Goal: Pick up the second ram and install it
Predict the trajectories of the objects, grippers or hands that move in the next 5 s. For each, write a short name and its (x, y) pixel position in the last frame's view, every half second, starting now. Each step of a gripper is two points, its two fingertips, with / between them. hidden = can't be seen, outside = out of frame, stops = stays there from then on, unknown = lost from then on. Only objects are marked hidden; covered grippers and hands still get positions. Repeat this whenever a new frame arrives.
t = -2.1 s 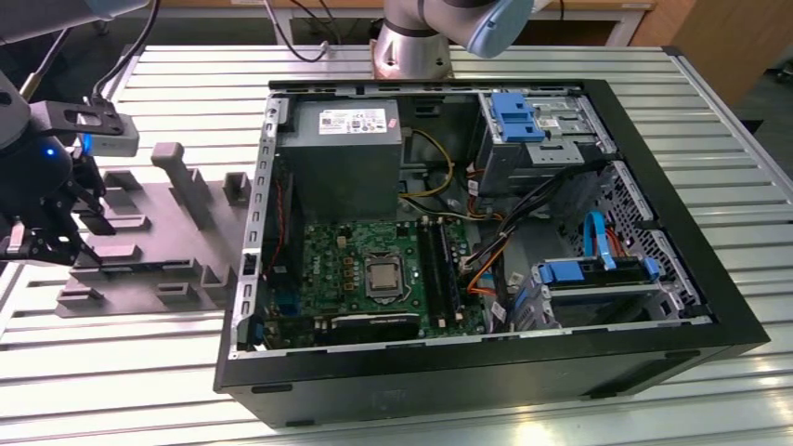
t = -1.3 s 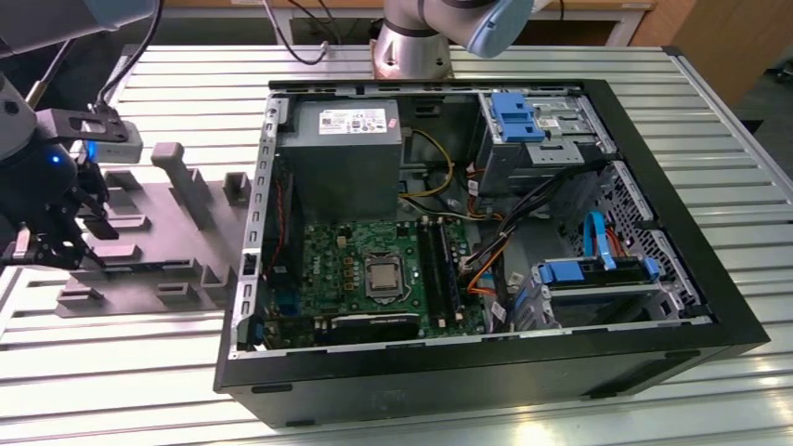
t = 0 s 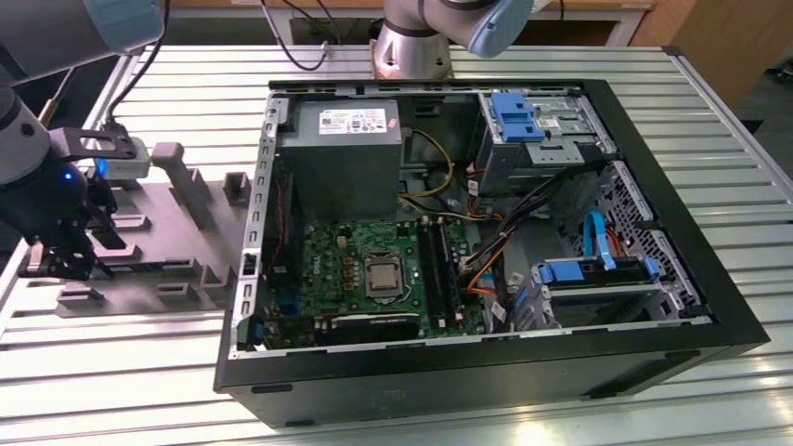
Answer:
gripper: (121, 253)/(111, 281) (122, 254)/(112, 282) (124, 256)/(114, 283) (126, 257)/(116, 285) (127, 259)/(118, 286) (129, 262)/(122, 283) (132, 262)/(125, 284) (132, 266)/(127, 281) (133, 269)/(130, 278) stops

